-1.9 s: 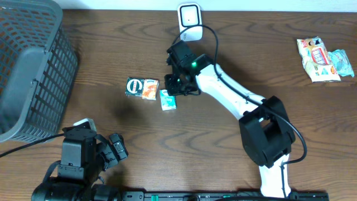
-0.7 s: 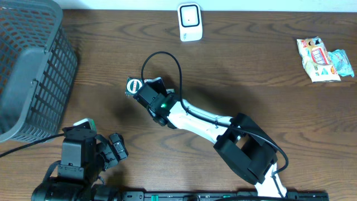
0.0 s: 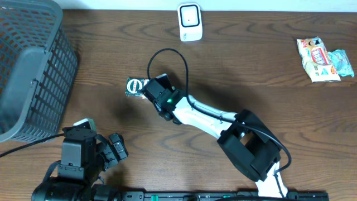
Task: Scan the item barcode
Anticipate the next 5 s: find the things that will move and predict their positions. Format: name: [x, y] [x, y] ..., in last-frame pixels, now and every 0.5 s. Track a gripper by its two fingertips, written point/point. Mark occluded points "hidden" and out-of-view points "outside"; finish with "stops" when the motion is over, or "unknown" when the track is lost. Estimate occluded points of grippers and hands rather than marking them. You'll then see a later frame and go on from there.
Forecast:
teal tissue pack: hidden [181, 88] [191, 94] [197, 98] [197, 98] [197, 98] [193, 99] [207, 84] [206, 83] [206, 81] [206, 79]
robot's right gripper: [170, 100]/[170, 100] [179, 90]/[179, 90] [192, 99]/[192, 99] [214, 97]/[221, 100] [198, 97]/[208, 98] [197, 97]/[202, 97] [195, 98]/[195, 98] [209, 85]/[209, 85] [207, 82]/[207, 82] [207, 81]/[207, 81] [209, 78]/[209, 78]

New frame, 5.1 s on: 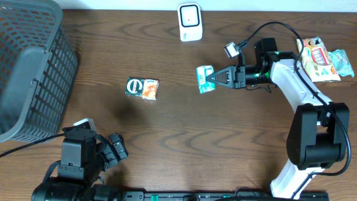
teal tissue pack: [206, 79] [203, 80] [201, 82] [199, 85] [209, 82] hidden hidden hidden hidden hidden hidden
robot's right gripper: [207, 79]/[207, 79] [205, 80]/[205, 80] [204, 81]/[204, 81] [194, 87]/[194, 87] [210, 78]/[210, 78] [207, 30]/[207, 30] [194, 1]/[194, 1] [191, 15]/[191, 15] [198, 11]/[198, 11] [265, 12]/[265, 12] [310, 41]/[311, 41]

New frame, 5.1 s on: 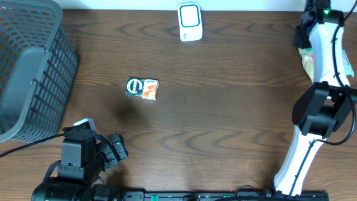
teal tissue pack: hidden [279, 60] [279, 60] [285, 63] [295, 66] stops
robot's right gripper: [309, 43]/[314, 43] [287, 49]/[315, 52] [273, 44]/[273, 44] [277, 55]/[277, 55] [289, 62]/[289, 62] [236, 29]/[256, 28] [170, 50]/[185, 41] [156, 64]/[180, 59] [158, 65]/[182, 61] [155, 73]/[178, 71] [148, 84]/[165, 83]

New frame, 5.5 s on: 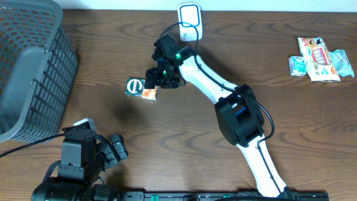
orange tissue pack: [150, 89] [150, 89] [150, 88] [156, 87] [163, 82] [174, 78] [192, 75] [201, 74] [200, 76] [201, 78] [205, 73]
robot's right gripper: [145, 87]/[160, 87] [148, 89]/[156, 89] [150, 87]/[152, 87] [156, 85]/[156, 85] [162, 81]/[162, 81] [178, 77]/[178, 77] [202, 73]/[202, 73] [202, 73]/[202, 73] [197, 74]/[197, 74] [201, 77]/[201, 77] [209, 68]/[209, 68]

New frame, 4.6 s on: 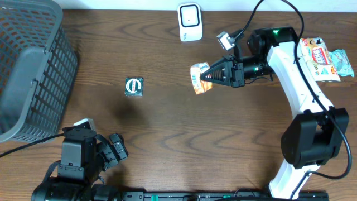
orange tissue pack: [201, 78] [206, 72] [207, 68] [202, 66] [188, 65] hidden hidden hidden hidden hidden hidden
robot's right gripper: [201, 76]/[201, 76] [208, 68]/[208, 68] [208, 68]/[208, 68] [204, 65]/[204, 65] [185, 64]/[185, 64] [200, 31]/[200, 31] [198, 14]/[198, 14] [192, 7]/[192, 7] [191, 12]/[191, 12] stops

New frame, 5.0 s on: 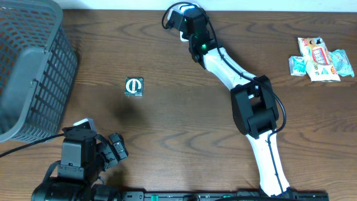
robot's right gripper: [192, 14]/[192, 14] [205, 18]/[205, 18] [257, 20]/[257, 20] [303, 44]/[306, 44] [285, 43]/[312, 48] [238, 27]/[264, 30] [181, 39]/[203, 34] [143, 63]/[164, 55] [129, 75]/[150, 66] [131, 72]/[153, 64] [119, 82]/[142, 73]

